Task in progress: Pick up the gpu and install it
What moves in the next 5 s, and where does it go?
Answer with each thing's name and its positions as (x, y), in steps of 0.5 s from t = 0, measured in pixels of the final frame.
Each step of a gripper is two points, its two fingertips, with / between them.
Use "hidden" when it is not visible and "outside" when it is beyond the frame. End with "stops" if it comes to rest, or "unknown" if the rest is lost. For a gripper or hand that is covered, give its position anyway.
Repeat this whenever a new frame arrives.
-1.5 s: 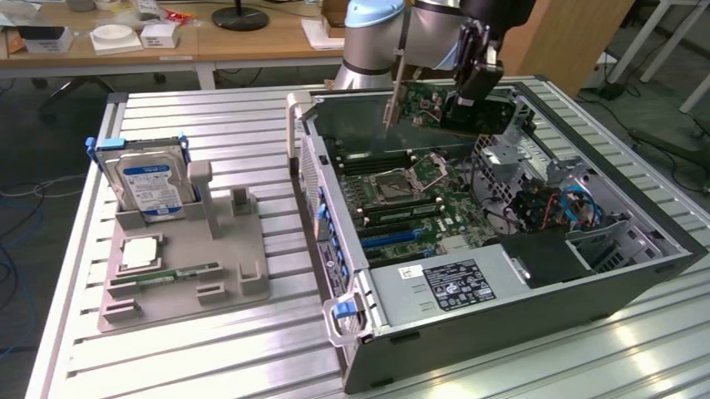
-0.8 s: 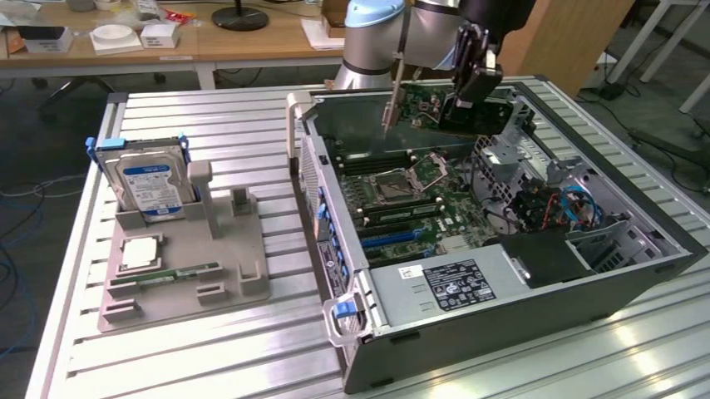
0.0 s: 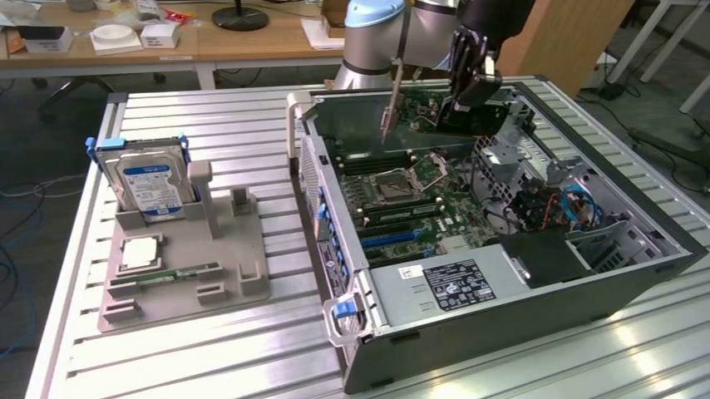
graphics card: (447, 113) (447, 115) (446, 117) (446, 119) (445, 121) (443, 122) (442, 125) (440, 129) (439, 132) stops
gripper: (449, 115)/(452, 123) (448, 118)/(451, 126) (450, 119)/(453, 128) (448, 120)/(452, 129) (447, 122)/(451, 130) (446, 123)/(450, 131) (445, 125)/(449, 133) (443, 128)/(448, 137) (442, 132)/(447, 141) stops

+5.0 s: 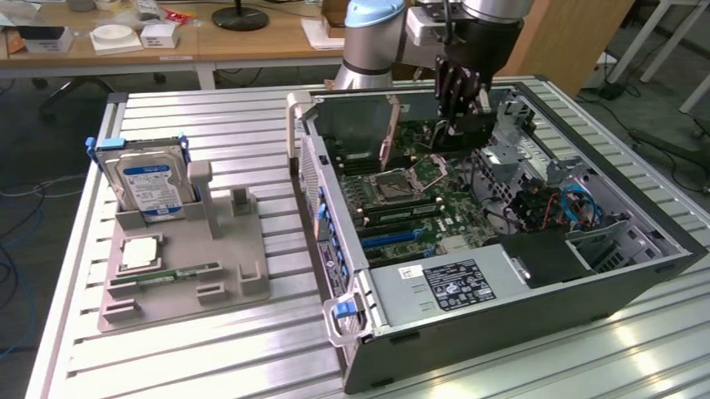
graphics card: (438, 136) (436, 138) (434, 140) (432, 142) (429, 144) (430, 148) (431, 152) (429, 154) (427, 155) (424, 157) (420, 160)
gripper: (441, 136)/(445, 144) (440, 138)/(445, 146) (439, 139)/(443, 148) (433, 141)/(438, 149) (431, 144)/(436, 153) (433, 149)/(438, 158) (435, 153)/(440, 162) (432, 154)/(436, 163) (430, 155)/(434, 164) (428, 156)/(433, 166) (425, 159)/(429, 169)

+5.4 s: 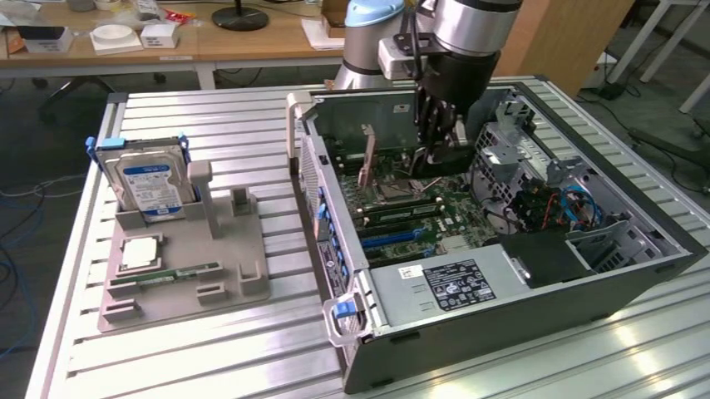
graphics card: (417, 164) (415, 170) (412, 174) (409, 178) (408, 181) (406, 183) (405, 186) (404, 188) (405, 191) stops
gripper: (421, 162)/(425, 172) (419, 167)/(424, 177) (417, 172)/(421, 181) (413, 176)/(417, 186) (412, 179)/(415, 189) (411, 181)/(415, 191) (409, 183)/(412, 192) (407, 184)/(411, 194) (408, 187)/(411, 197) (409, 191)/(413, 200) (411, 194)/(415, 204)

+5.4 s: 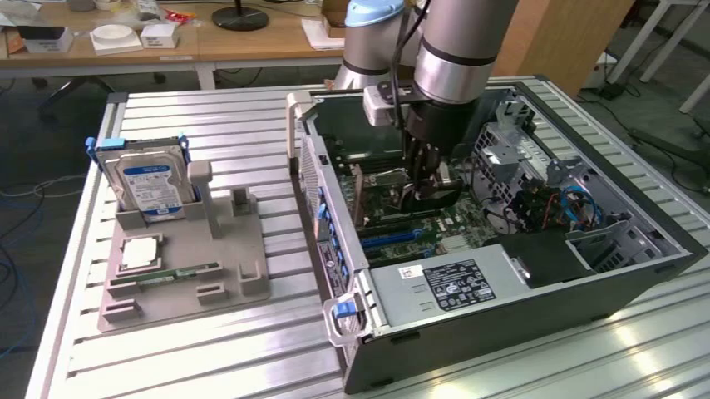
graphics card: (407, 198) (405, 202) (403, 204) (402, 205) (401, 207) (400, 209) (399, 211) stops
gripper: (410, 197)/(414, 206) (408, 201)/(412, 211) (405, 203)/(409, 213) (405, 204)/(409, 214) (404, 205)/(408, 215) (403, 209)/(407, 218) (402, 210)/(406, 220) stops

